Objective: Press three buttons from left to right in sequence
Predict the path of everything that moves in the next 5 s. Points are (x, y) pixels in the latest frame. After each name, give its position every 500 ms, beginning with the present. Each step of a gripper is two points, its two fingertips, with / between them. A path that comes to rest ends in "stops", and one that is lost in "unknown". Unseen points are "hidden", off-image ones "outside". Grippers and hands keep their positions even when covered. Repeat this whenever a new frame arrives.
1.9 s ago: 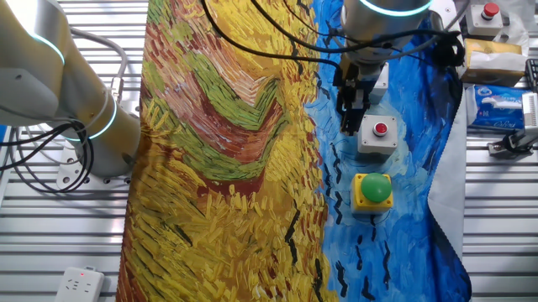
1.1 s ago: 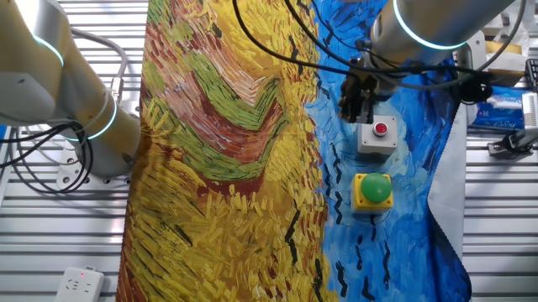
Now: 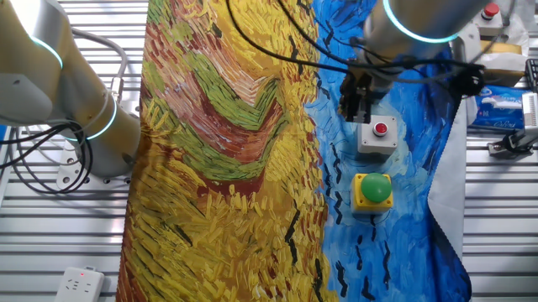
gripper: (343, 112)/(343, 112) (346, 111)/(346, 111) (375, 104)/(375, 104) (399, 123)/(399, 123) (383, 142)/(383, 142) (383, 154)/(383, 154) (393, 157)/(393, 157) (398, 150)/(398, 150) (421, 130)/(421, 130) (433, 121)/(433, 121) (427, 121)/(427, 121)

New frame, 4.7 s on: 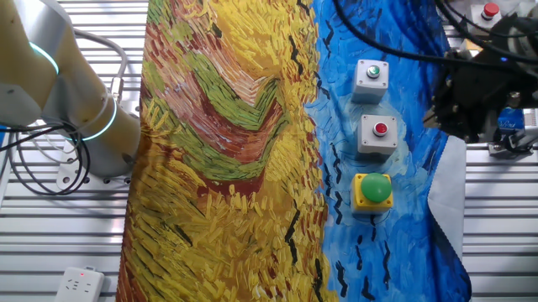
gripper: (427, 122)/(427, 122) (432, 120)/(432, 120) (427, 122)/(427, 122) (428, 121)/(428, 121) (426, 135)/(426, 135) (401, 152)/(401, 152) (391, 161)/(391, 161) (383, 165)/(383, 165) stops

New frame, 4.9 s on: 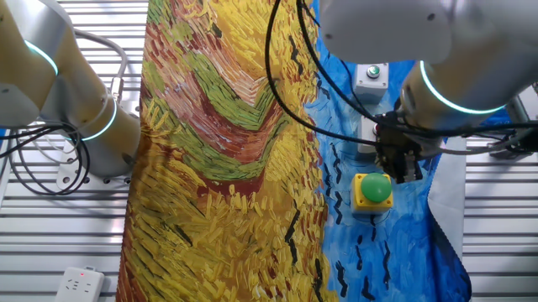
gripper: (381, 165)/(381, 165) (382, 165)/(382, 165) (382, 165)/(382, 165) (377, 177)/(377, 177) (373, 180)/(373, 180) (376, 182)/(376, 182) stops

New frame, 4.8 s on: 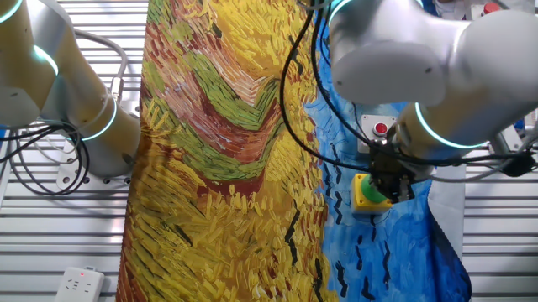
gripper: (374, 185)/(374, 185) (374, 184)/(374, 184) (382, 166)/(382, 166) (380, 153)/(380, 153) (381, 140)/(381, 140) (381, 134)/(381, 134) (379, 126)/(379, 126) stops

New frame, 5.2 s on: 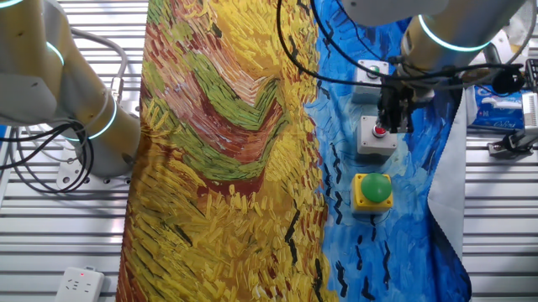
gripper: (381, 127)/(381, 127) (382, 123)/(382, 123) (386, 106)/(386, 106) (385, 91)/(385, 91) (384, 85)/(384, 85) (383, 85)/(383, 85) (383, 86)/(383, 86) (384, 85)/(384, 85) (385, 79)/(385, 79) (386, 69)/(386, 69) (384, 74)/(384, 74)

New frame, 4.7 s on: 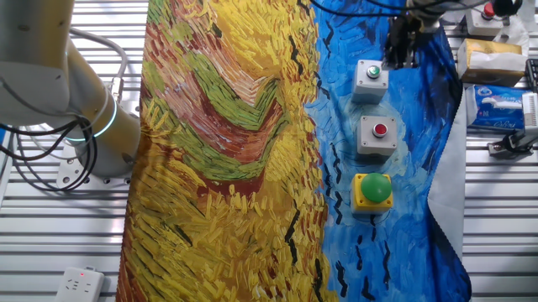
gripper: (385, 71)/(385, 71) (383, 73)/(383, 73) (377, 70)/(377, 70) (378, 71)/(378, 71) (374, 71)/(374, 71) (374, 72)/(374, 72) (374, 74)/(374, 74) (375, 75)/(375, 75) (375, 73)/(375, 73) (374, 69)/(374, 69) (374, 65)/(374, 65)

